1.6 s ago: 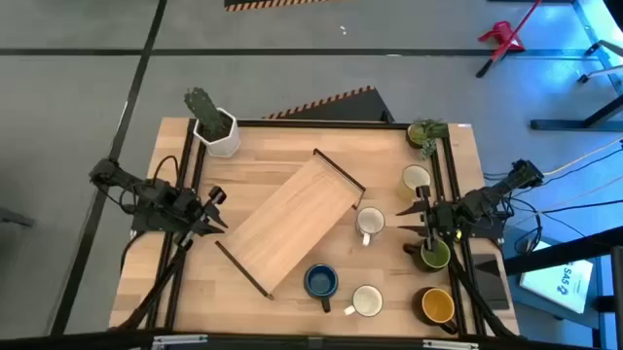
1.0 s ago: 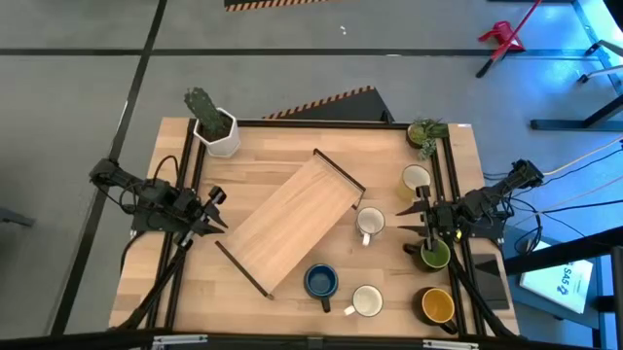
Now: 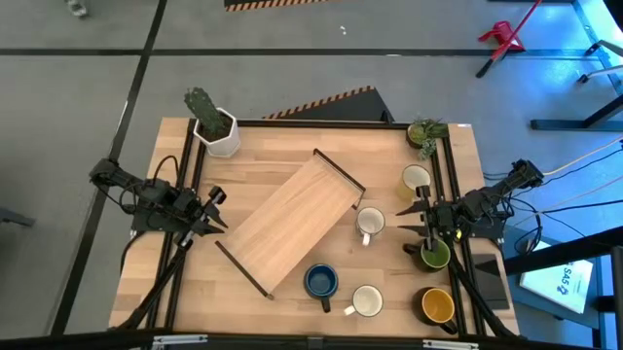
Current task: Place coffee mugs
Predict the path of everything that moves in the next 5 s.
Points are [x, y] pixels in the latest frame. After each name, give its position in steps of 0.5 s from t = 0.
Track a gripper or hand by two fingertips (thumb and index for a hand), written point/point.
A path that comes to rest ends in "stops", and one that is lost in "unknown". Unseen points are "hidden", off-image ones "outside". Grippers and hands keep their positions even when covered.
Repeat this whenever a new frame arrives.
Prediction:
dark mug with green interior: [429, 255] [429, 255] [429, 255] [429, 255] [429, 255] [429, 255] [429, 255] [428, 256] [423, 248] [397, 233] [341, 208]
robot's left gripper: [226, 227]/[224, 231] [228, 223]/[226, 227] [217, 196]/[215, 200] [198, 171]/[196, 174] [213, 168]/[210, 171] [220, 170]/[217, 174] stops
robot's right gripper: [396, 227]/[395, 217] [410, 215]/[405, 207] [436, 178]/[435, 167] [404, 214]/[404, 203] [433, 243]/[433, 233] [438, 246]/[439, 228] [428, 248]/[430, 233] [430, 240]/[430, 239] [426, 238]/[426, 238] [407, 215]/[407, 215] [345, 186]/[345, 186]

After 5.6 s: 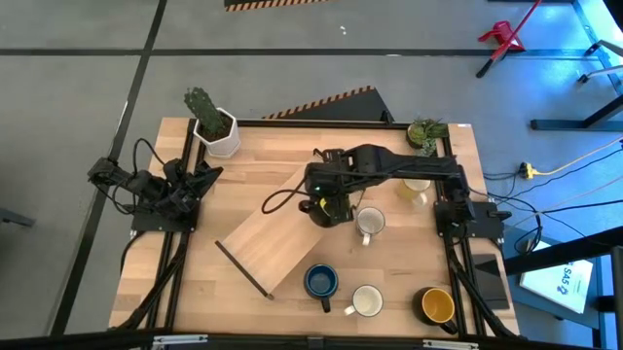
dark mug with green interior: [324, 209] [324, 204] [320, 200] [319, 199] [319, 199] [319, 199] [319, 199] [319, 199] [313, 203] [298, 213] [285, 221]
robot's left gripper: [222, 169]/[219, 174] [222, 167]/[219, 171] [222, 167]/[219, 171] [222, 167]/[219, 171] [222, 167]/[219, 171] [218, 164]/[218, 164] [216, 150]/[216, 150] [223, 152]/[223, 152] stops
robot's right gripper: [327, 189]/[327, 189] [326, 184]/[326, 184] [321, 187]/[320, 180] [317, 183]/[316, 169] [342, 167]/[342, 166] [349, 170]/[349, 170] [358, 162]/[358, 162] [349, 187]/[349, 187] [333, 189]/[333, 189] [317, 207]/[317, 207] [302, 222]/[302, 222]

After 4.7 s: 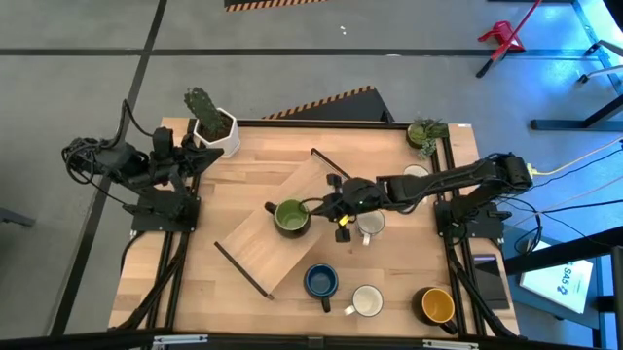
dark mug with green interior: [291, 219] [281, 223] [271, 227] [262, 231] [260, 231] [257, 232] [257, 232] [257, 232] [253, 233] [248, 234] [245, 237]
robot's left gripper: [223, 151]/[223, 151] [224, 155]/[224, 155] [227, 160]/[227, 160] [227, 165]/[227, 165] [231, 180]/[231, 180] [232, 203]/[231, 207] [225, 208]/[223, 218] [209, 226]/[206, 233] [213, 222]/[211, 228] [216, 221]/[214, 226] [217, 219]/[216, 225]
robot's right gripper: [311, 215]/[311, 215] [301, 219]/[301, 219] [297, 213]/[297, 213] [279, 224]/[279, 224] [281, 226]/[281, 226] [286, 224]/[286, 224] [285, 223]/[285, 223] [279, 227]/[279, 227] [274, 230]/[274, 230] [274, 229]/[274, 229] [267, 221]/[267, 221]

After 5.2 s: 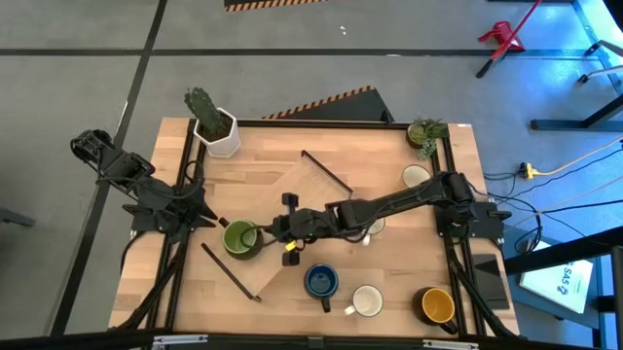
dark mug with green interior: [242, 239] [240, 240] [235, 243] [235, 243] [235, 243] [235, 243] [235, 244] [235, 244] [231, 242] [227, 240] [218, 243]

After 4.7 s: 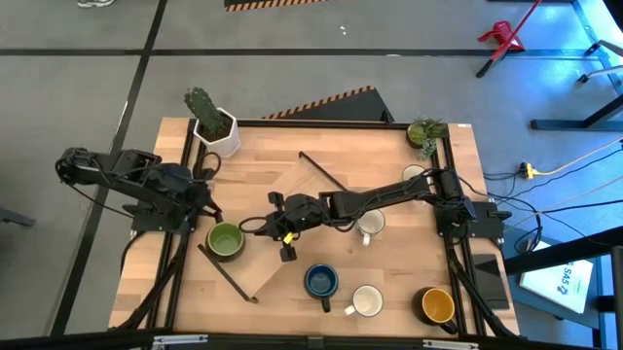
dark mug with green interior: [225, 240] [213, 244] [213, 242] [216, 232] [217, 233] [218, 236] stops
wooden tray with black handles: [274, 227] [265, 231] stops
hand on the left: outside outside outside outside [101, 58]/[91, 66] [68, 99]/[59, 107] [26, 151]/[19, 158] outside outside outside outside
robot's left gripper: [219, 213]/[218, 217] [219, 216]/[218, 218] [223, 214]/[222, 216] [226, 200]/[226, 201] [226, 205]/[226, 206] [233, 210]/[232, 211] [233, 210]/[231, 213] [233, 209]/[230, 216] [233, 209]/[229, 220] [228, 199]/[225, 210] [233, 205]/[230, 215]
robot's right gripper: [255, 234]/[255, 234] [255, 234]/[255, 234] [255, 233]/[255, 233] [257, 231]/[257, 231] [259, 233]/[259, 233] [259, 233]/[259, 233] [259, 233]/[259, 233] [260, 231]/[259, 231] [260, 231]/[260, 231] [261, 222]/[261, 222] [260, 209]/[260, 209]

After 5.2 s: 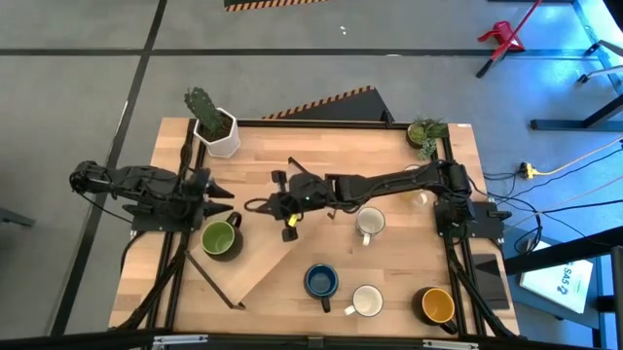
robot's left gripper: [234, 197]/[233, 207] [230, 175]/[233, 183] [230, 171]/[233, 179] stops
robot's right gripper: [256, 211]/[256, 211] [248, 219]/[248, 219] [240, 220]/[240, 220] [243, 216]/[243, 216] [236, 216]/[236, 216] [238, 209]/[238, 209] [230, 210]/[230, 210] [226, 215]/[226, 215] [238, 203]/[238, 203] [326, 227]/[325, 224] [331, 270]/[327, 254]

